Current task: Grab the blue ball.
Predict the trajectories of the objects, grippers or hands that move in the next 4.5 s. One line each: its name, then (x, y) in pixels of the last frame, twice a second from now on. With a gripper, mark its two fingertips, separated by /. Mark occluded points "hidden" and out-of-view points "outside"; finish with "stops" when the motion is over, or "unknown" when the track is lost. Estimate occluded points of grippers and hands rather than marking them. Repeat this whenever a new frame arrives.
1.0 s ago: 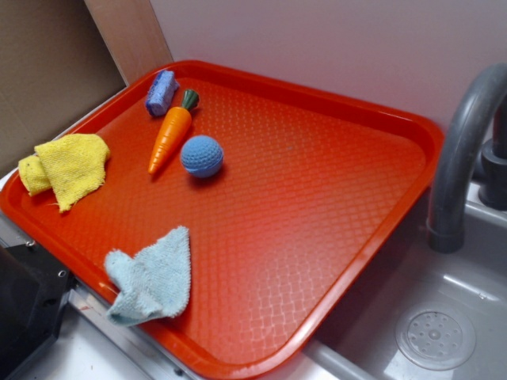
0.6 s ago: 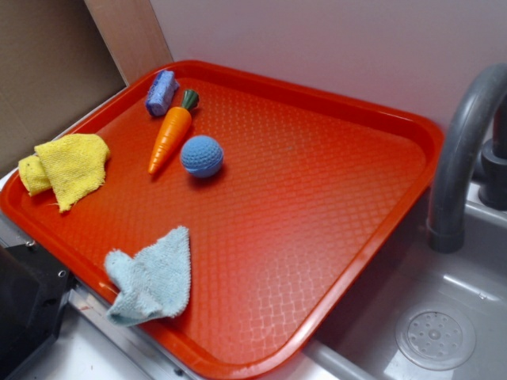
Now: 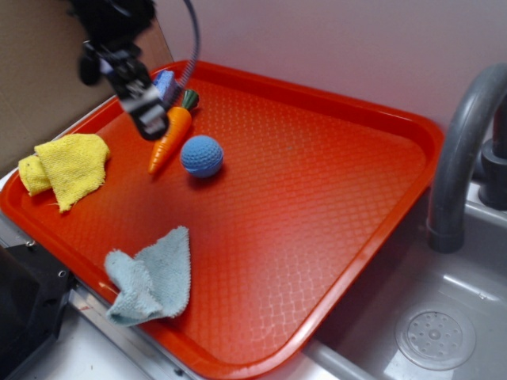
blue ball: (202, 156) (202, 156) (202, 156) (200, 155) (198, 156) (196, 157) (185, 154) (141, 65) (87, 8) (24, 2)
robot's right gripper: (135, 93)/(155, 121) (174, 127)/(189, 155) (184, 142)/(193, 164) (184, 147)/(188, 160) (184, 151)/(187, 160) (181, 155)/(183, 161) (171, 144)/(174, 151) (130, 66)/(138, 70) (65, 5)/(78, 8) outside

